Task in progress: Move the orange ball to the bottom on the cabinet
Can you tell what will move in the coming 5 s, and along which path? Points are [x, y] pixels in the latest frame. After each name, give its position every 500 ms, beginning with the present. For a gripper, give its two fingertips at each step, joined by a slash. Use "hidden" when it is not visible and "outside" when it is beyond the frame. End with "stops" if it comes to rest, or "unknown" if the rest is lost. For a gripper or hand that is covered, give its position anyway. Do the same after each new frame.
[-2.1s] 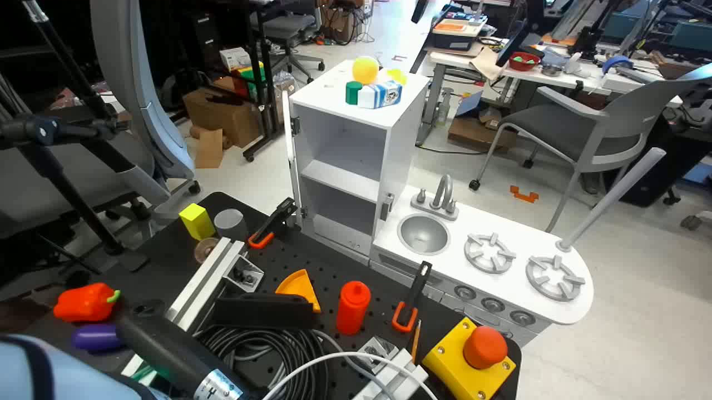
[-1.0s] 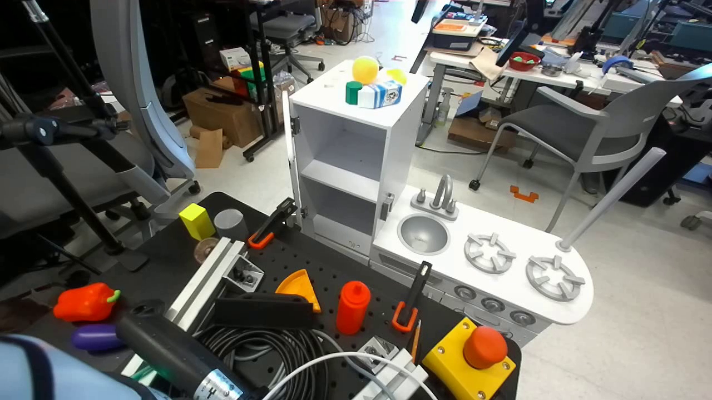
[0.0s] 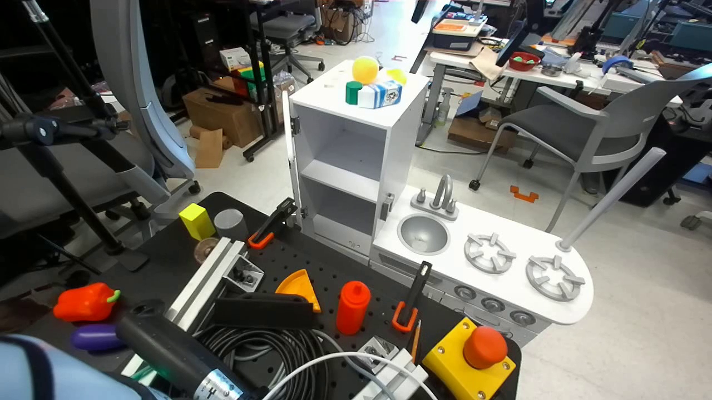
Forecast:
gripper: [493, 60]/[419, 23] [493, 60]/[419, 23] [493, 60]/[419, 23] [490, 61]/[417, 26] [456, 59]/[394, 37] [410, 56]/[362, 39] [390, 51]/[352, 35] [385, 58]/[352, 42] [379, 65]/[348, 49] [379, 70]/[349, 54] [378, 75]/[349, 59]

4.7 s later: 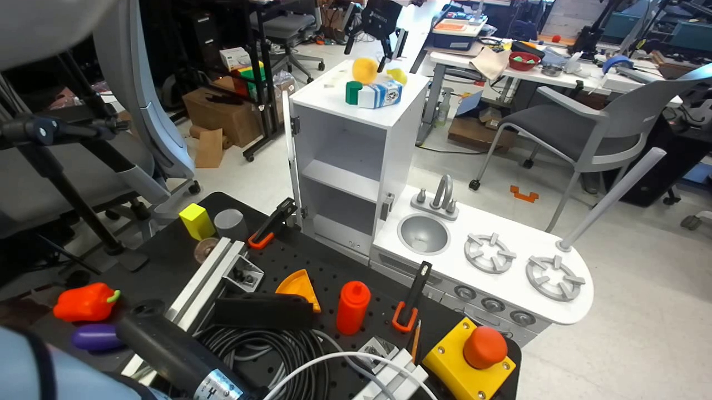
orange ball: [365, 70] [365, 70] [365, 69] [363, 67] [352, 65] [340, 65] [331, 69] [327, 79] [326, 87] stops
gripper: [378, 72]/[349, 56] [377, 76]/[349, 61] [368, 74]/[354, 67] [364, 70]/[360, 67] [353, 65]/[349, 63] [343, 63]/[338, 61] [335, 65]/[329, 63] [331, 77]/[326, 75] [328, 85]/[323, 83] stops

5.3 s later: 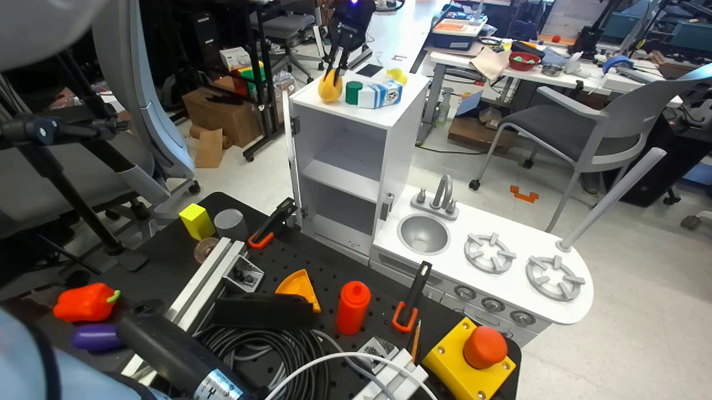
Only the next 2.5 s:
gripper: [334, 85]/[328, 83] [335, 86]/[328, 84] [346, 86]/[320, 76] [356, 72]/[320, 59] [374, 53]/[341, 41] unknown

